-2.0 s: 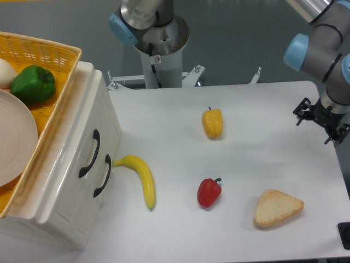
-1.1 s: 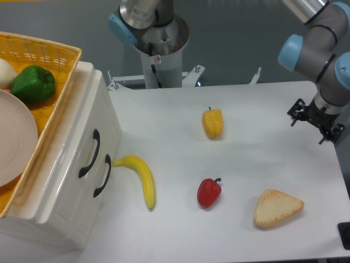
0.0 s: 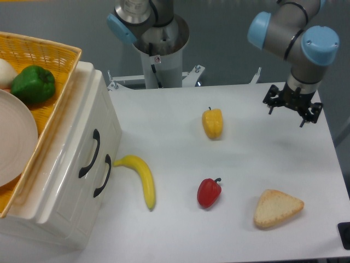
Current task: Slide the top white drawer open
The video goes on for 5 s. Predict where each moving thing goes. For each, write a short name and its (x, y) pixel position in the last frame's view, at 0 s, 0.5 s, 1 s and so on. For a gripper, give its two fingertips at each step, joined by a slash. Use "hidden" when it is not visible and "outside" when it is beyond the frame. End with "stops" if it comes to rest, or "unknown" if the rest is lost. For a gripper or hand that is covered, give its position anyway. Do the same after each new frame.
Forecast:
gripper: (302, 123)/(273, 111) (274, 125)/(245, 115) (242, 135)/(212, 126) (210, 140)/(180, 131) (176, 147)/(146, 135) (152, 150)/(123, 134) (138, 156)/(107, 141) (134, 160)/(103, 145) (126, 160)/(95, 146) (124, 164)/(93, 150) (122, 165)/(91, 151)

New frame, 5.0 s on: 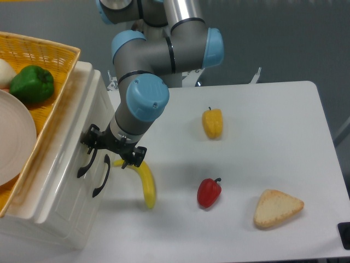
top white drawer: (42, 148) (42, 148) (46, 148) (48, 149) (50, 150) (55, 151) (62, 153) (68, 154) (76, 155) (83, 156) (91, 157)
gripper: (122, 165)/(91, 151) (125, 166)/(93, 152) (130, 166)/(99, 154) (132, 168)/(101, 155) (135, 170)/(104, 157) (141, 169)/(110, 157) (148, 170)/(116, 159) (156, 173)/(124, 161) (166, 173)/(133, 162) (173, 174)/(141, 164) (182, 175)/(150, 165)

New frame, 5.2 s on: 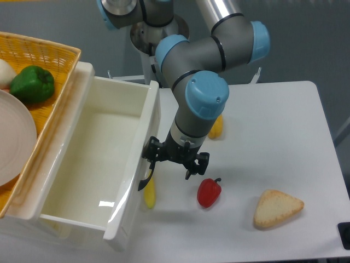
top white drawer: (94, 158) (101, 159) (106, 159) (107, 159) stops
gripper: (186, 176)/(153, 166) (194, 176)/(161, 166) (199, 176)/(166, 167) (203, 176)/(171, 167) (200, 173)/(168, 166) (199, 173)/(167, 167) (200, 174)/(169, 167) (196, 175)/(166, 168) (197, 176)/(166, 168) (200, 175)/(169, 168) (224, 169)/(192, 162)

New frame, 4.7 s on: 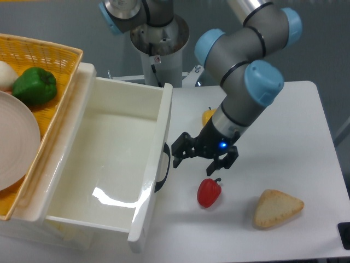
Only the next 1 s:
gripper: (204, 174)/(173, 166) (235, 170)/(202, 164) (270, 164)/(237, 153)

